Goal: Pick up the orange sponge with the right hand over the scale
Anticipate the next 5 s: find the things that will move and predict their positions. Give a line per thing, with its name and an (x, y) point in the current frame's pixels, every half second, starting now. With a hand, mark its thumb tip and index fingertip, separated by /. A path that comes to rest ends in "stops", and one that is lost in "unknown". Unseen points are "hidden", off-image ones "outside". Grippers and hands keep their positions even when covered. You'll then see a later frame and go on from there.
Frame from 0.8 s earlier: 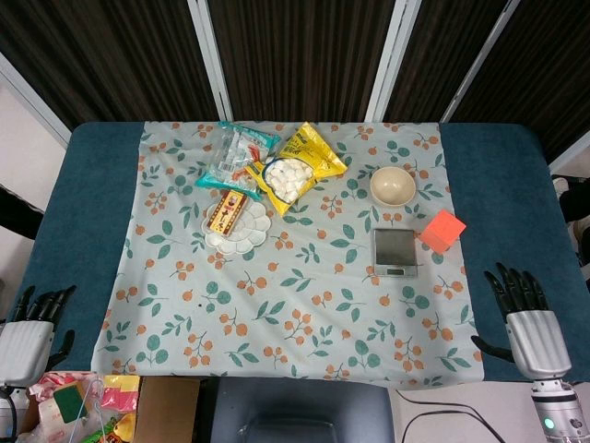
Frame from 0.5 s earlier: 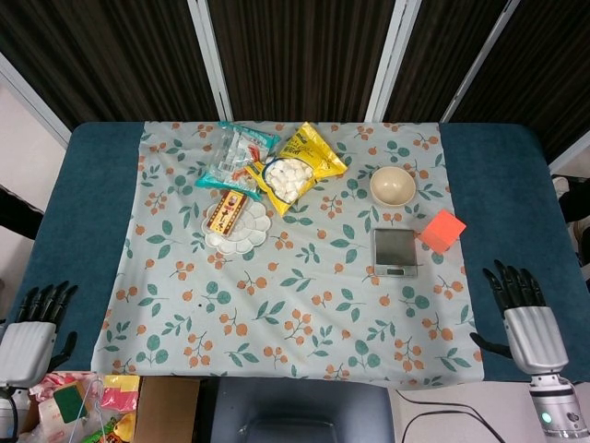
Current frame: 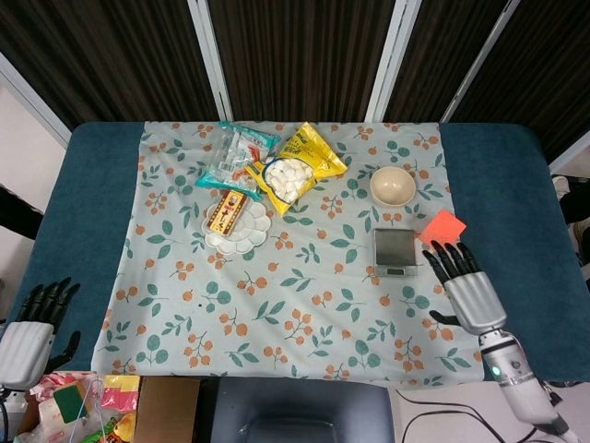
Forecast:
left robot hand: (77, 332)/(79, 285) (75, 332)/(75, 285) (73, 331)/(74, 284) (73, 332)/(74, 285) (73, 332)/(74, 285) (74, 332)/(75, 285) (72, 332)/(73, 284) (71, 329)/(71, 282) stops
right robot hand: (431, 312)/(424, 251) (400, 293)/(390, 243) (385, 288)/(373, 242) (384, 289)/(372, 244) (384, 289)/(372, 244) (387, 290)/(376, 247) (405, 280)/(394, 231) (427, 263)/(417, 210) (440, 255)/(430, 202) (441, 256)/(435, 215) (439, 250)/(441, 207)

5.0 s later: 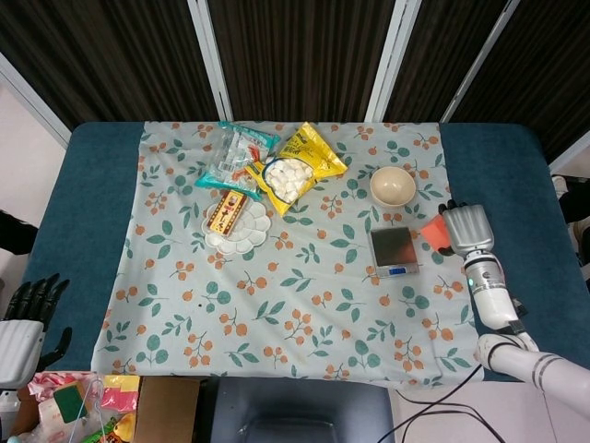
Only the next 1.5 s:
orange sponge cube: (442, 231) (405, 236) (397, 244) (393, 243)
right robot hand: (439, 250)/(441, 207) (404, 255)/(402, 212) (395, 263)/(391, 217) (402, 261)/(393, 206)

